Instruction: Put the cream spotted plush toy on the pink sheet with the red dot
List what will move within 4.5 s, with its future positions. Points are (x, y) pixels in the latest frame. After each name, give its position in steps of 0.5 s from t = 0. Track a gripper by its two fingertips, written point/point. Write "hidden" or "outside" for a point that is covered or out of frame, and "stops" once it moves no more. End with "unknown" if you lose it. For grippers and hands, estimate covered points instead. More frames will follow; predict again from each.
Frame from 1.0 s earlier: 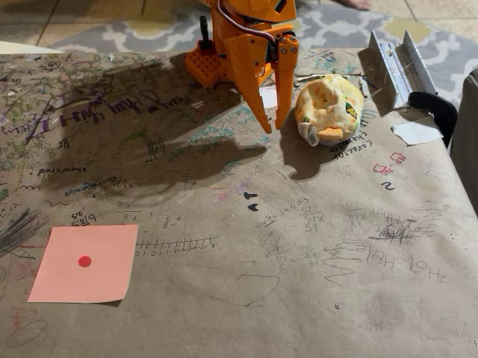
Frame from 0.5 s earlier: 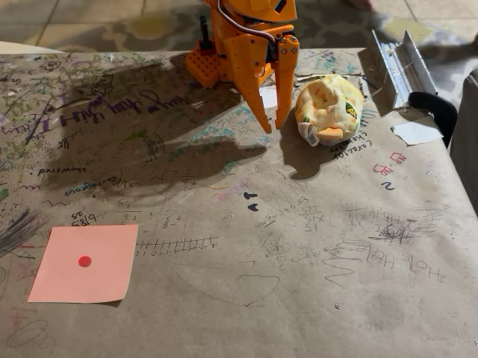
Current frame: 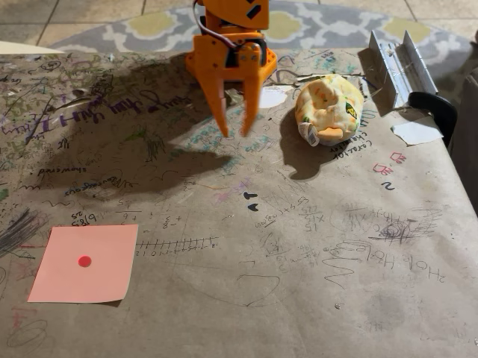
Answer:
cream spotted plush toy: (329, 110) (329, 110) (329, 110) (321, 114) (308, 120) hidden (51, 249) stops
orange robot gripper: (226, 137)/(244, 136) (279, 60)/(336, 48) (282, 98)/(364, 80) (289, 121)/(341, 117) (289, 125)/(314, 125) outside outside outside outside (220, 127)/(219, 132)

